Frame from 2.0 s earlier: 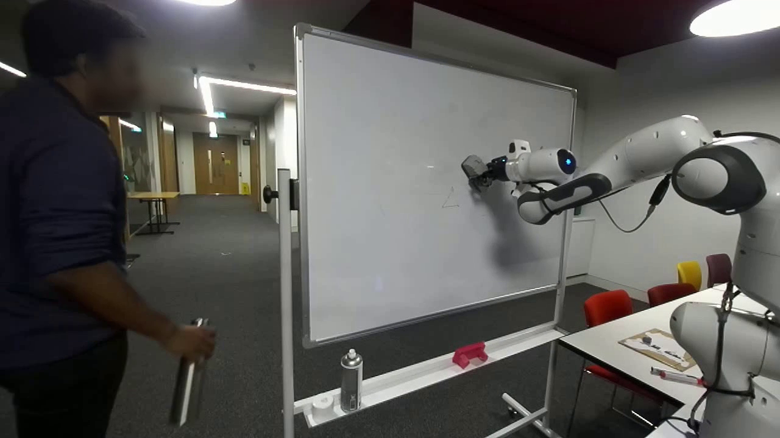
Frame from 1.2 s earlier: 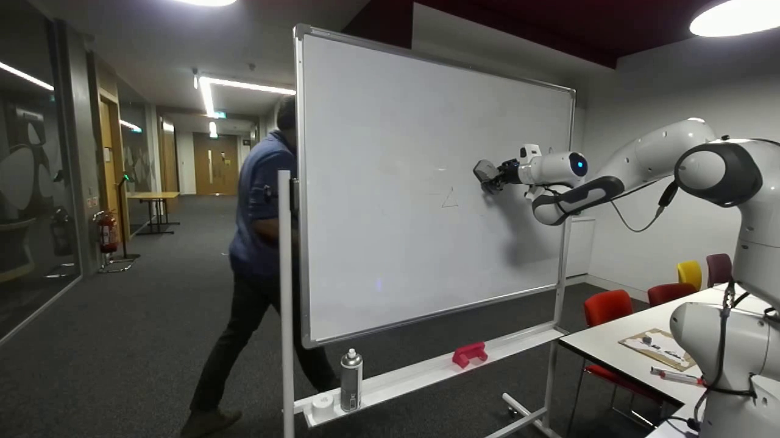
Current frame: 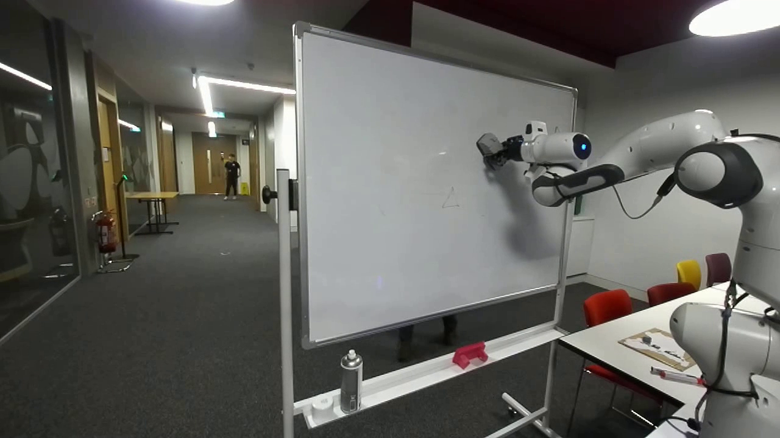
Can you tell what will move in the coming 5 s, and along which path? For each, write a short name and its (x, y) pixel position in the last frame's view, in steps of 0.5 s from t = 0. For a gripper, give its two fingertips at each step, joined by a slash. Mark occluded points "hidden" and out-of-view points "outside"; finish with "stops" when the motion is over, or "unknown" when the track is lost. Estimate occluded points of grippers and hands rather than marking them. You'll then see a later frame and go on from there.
grey whiteboard eraser: (491, 150) (484, 158) (480, 175) (499, 172) (520, 169) (536, 165) (516, 170) (514, 174) (512, 178) (510, 184) (516, 186)
gripper: (495, 147)/(486, 157) (488, 155)/(480, 166) (483, 172)/(476, 183) (494, 171)/(485, 179) (524, 169)/(513, 173) (541, 163)/(529, 165) (518, 169)/(508, 172) (516, 170)/(507, 173) (515, 176)/(506, 180) (513, 183)/(504, 188) (518, 184)/(509, 188)

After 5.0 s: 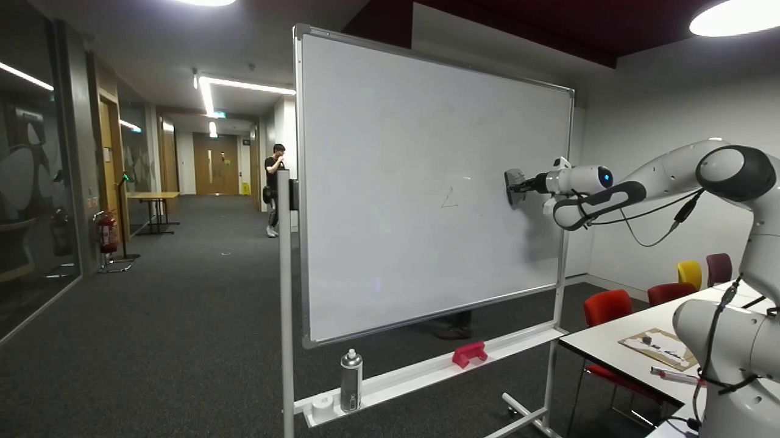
grey whiteboard eraser: (516, 186) (518, 190) (517, 190) (511, 193) (505, 196) (505, 196) (505, 196) (512, 195) (523, 195) (533, 195) (525, 193)
gripper: (518, 184)/(509, 188) (521, 187)/(512, 191) (520, 187)/(511, 191) (509, 192)/(501, 198) (507, 193)/(499, 200) (507, 193)/(499, 200) (507, 193)/(499, 200) (510, 193)/(502, 199) (533, 192)/(524, 197) (539, 192)/(529, 196) (533, 191)/(523, 196)

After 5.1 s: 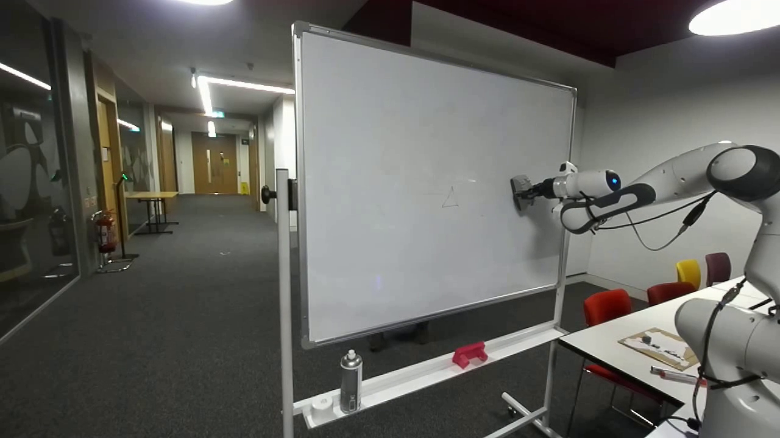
grey whiteboard eraser: (522, 192) (518, 193) (513, 194) (492, 201) (480, 206) (476, 209) (463, 204) (456, 198) (453, 195) (449, 199) (444, 203)
gripper: (526, 190)/(517, 195) (520, 190)/(511, 196) (516, 191)/(508, 197) (495, 197)/(488, 205) (478, 207)/(472, 217) (478, 207)/(472, 217) (467, 203)/(462, 213) (455, 191)/(449, 201) (455, 192)/(449, 202) (441, 209)/(437, 221) (429, 228)/(427, 242)

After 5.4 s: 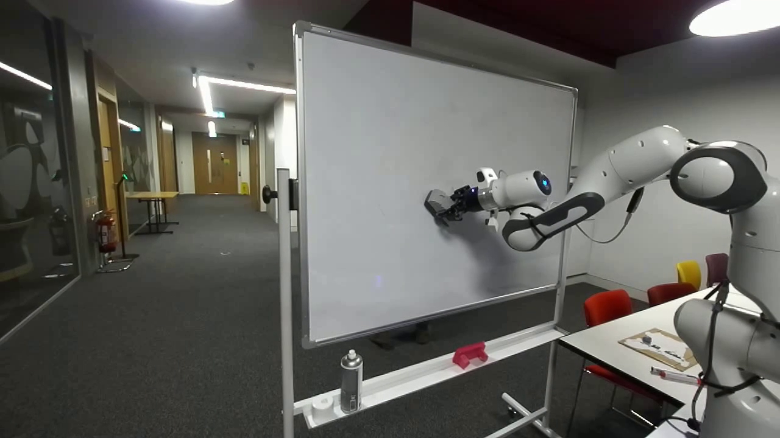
grey whiteboard eraser: (440, 207) (452, 189) (455, 179) (451, 187) (440, 213) (438, 215) (441, 189) (428, 199) (414, 219) (433, 199) (446, 191)
gripper: (442, 203)/(437, 215) (455, 185)/(449, 195) (459, 174)/(452, 183) (455, 177)/(449, 188) (442, 209)/(438, 221) (439, 214)/(436, 227) (445, 183)/(438, 194) (434, 183)/(428, 194) (413, 217)/(410, 231) (431, 192)/(425, 204) (453, 179)/(444, 186)

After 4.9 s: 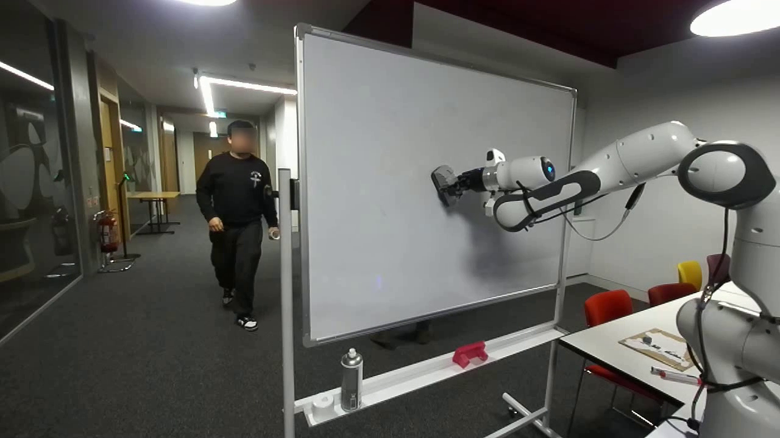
grey whiteboard eraser: (446, 185) (445, 207) (444, 229) (444, 246) (445, 261) (443, 264) (440, 255) (432, 252) (426, 267) (430, 297) (438, 309)
gripper: (449, 181)/(441, 189) (453, 179)/(444, 185) (444, 216)/(439, 226) (445, 253)/(442, 265) (444, 256)/(440, 268) (447, 273)/(442, 284) (444, 260)/(437, 270) (436, 241)/(428, 249) (425, 259)/(419, 270) (430, 296)/(426, 310) (438, 301)/(434, 314)

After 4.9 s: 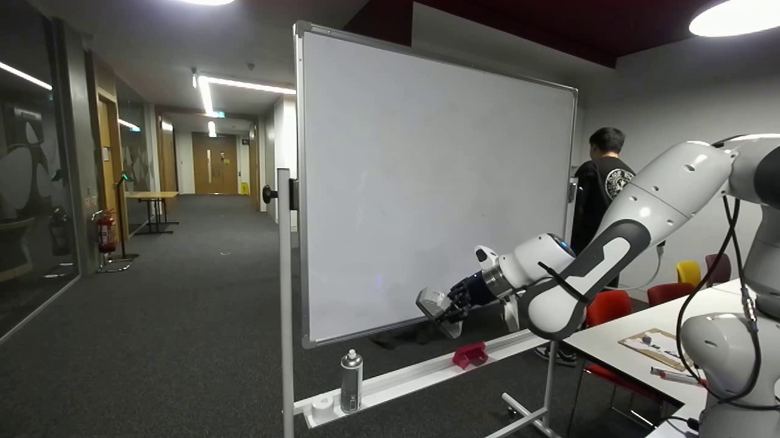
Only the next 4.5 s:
grey whiteboard eraser: (439, 313) (437, 299) (445, 294) (454, 281) (452, 278) (451, 276) (469, 288) (497, 302) (515, 301) (518, 301)
steel water bottle: hidden hidden hidden hidden hidden hidden hidden hidden (227, 231) (130, 247)
gripper: (438, 305)/(434, 319) (436, 291)/(431, 304) (445, 287)/(437, 297) (456, 276)/(444, 279) (454, 275)/(441, 276) (454, 274)/(441, 274) (467, 285)/(454, 284) (501, 305)/(486, 304) (523, 304)/(507, 297) (522, 304)/(507, 297)

